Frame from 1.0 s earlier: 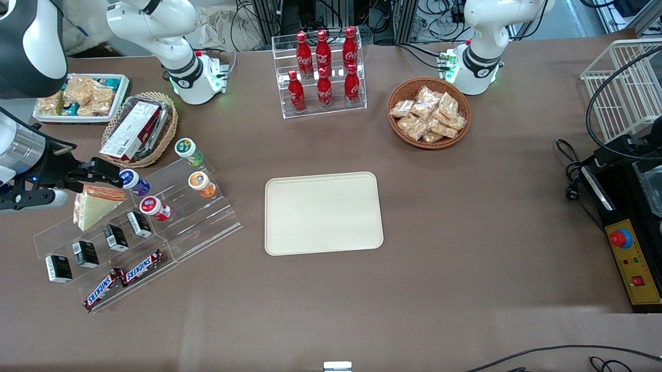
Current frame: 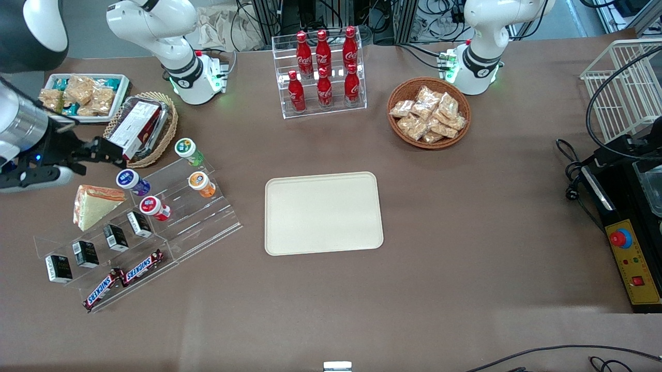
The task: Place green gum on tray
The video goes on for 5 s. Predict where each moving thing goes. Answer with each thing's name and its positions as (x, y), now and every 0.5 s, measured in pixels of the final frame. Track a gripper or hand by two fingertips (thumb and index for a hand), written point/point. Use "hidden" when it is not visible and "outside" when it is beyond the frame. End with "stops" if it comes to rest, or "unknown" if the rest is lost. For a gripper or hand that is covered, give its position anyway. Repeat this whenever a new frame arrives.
green gum bottle: (189, 151) (189, 151) (189, 151) (189, 151) (189, 151) (189, 151) (189, 151) (184, 150) (200, 147) (223, 142) (251, 157)
human hand: outside (26, 238)/(41, 224) (7, 225)/(23, 220) outside outside outside outside outside outside outside outside
gripper: (88, 171)/(125, 166) (116, 142)/(151, 136) (142, 143)/(173, 137) (158, 152)/(187, 148) (170, 154)/(199, 150) (172, 154)/(200, 150) (178, 154)/(196, 152) (174, 152)/(192, 150) (150, 134)/(172, 130) (193, 135)/(214, 136) (259, 161)/(279, 164)

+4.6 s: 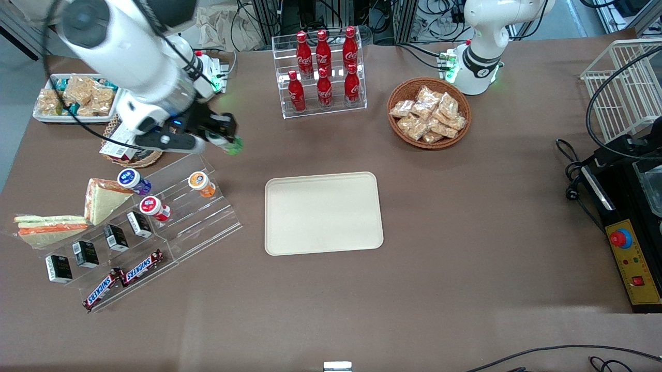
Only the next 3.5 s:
green gum bottle: (228, 142) (257, 162) (287, 182) (289, 192) stops
gripper: (209, 138)/(230, 139) (268, 168)/(287, 170) (286, 180)/(302, 183) (279, 190)/(295, 192) (271, 192)/(296, 195) (263, 181)/(292, 184) (193, 146)/(231, 146) (69, 165)/(109, 164)

